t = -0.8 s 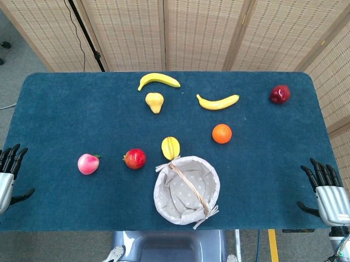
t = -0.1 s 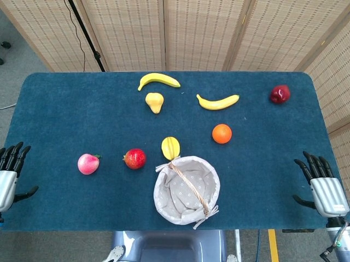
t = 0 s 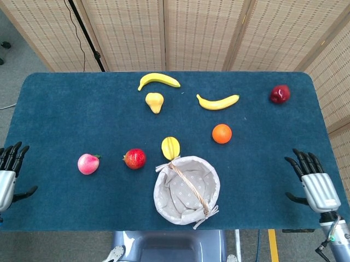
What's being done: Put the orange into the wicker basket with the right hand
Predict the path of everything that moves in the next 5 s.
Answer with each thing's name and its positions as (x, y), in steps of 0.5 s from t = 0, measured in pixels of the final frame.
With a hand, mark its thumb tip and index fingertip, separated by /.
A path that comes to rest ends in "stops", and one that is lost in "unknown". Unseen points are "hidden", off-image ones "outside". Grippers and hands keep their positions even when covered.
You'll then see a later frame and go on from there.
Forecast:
orange: (222, 134) (222, 134) (222, 134) (222, 136) (224, 140) (229, 135) (230, 146) (228, 160) (210, 183) (195, 187) (188, 188)
left robot hand: (37, 187)/(28, 147) (33, 183)/(24, 144) (38, 183)/(31, 144) (38, 184)/(30, 145) (39, 185)/(31, 145) (40, 185)/(31, 146) (43, 185)/(35, 146) (45, 185)/(38, 146) (47, 185)/(39, 145) (48, 186)/(41, 146) (44, 186)/(36, 147)
right robot hand: (286, 193)/(285, 158) (229, 182)/(215, 151) (221, 158)/(211, 127) (220, 153)/(213, 130) (219, 150)/(218, 137) (222, 145)/(222, 132) (223, 156)/(224, 141) (221, 170)/(222, 154) (206, 193)/(204, 177) (195, 196)/(190, 177) (203, 184)/(191, 155)

